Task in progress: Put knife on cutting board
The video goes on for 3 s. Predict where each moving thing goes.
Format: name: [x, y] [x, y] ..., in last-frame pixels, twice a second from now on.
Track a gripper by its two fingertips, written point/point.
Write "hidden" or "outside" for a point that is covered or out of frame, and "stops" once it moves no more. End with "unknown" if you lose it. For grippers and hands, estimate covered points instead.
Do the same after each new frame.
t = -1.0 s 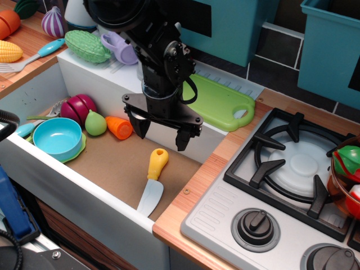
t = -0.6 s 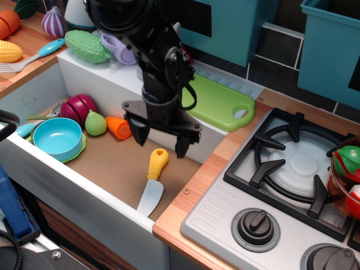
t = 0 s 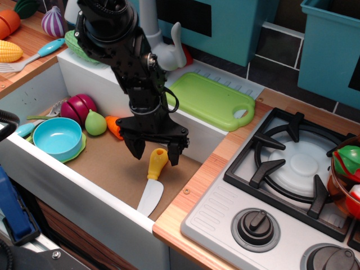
toy knife with yellow handle: [153, 184] [152, 181] [147, 167] [142, 153] [148, 135] [169, 111] [182, 97]
black robot gripper: [138, 159]/[174, 165] [142, 164]/[175, 170] [138, 150]/[167, 155] [134, 135]/[158, 141] [141, 117]/[163, 123] [165, 95]/[186, 101] [179, 81]/[201, 88]

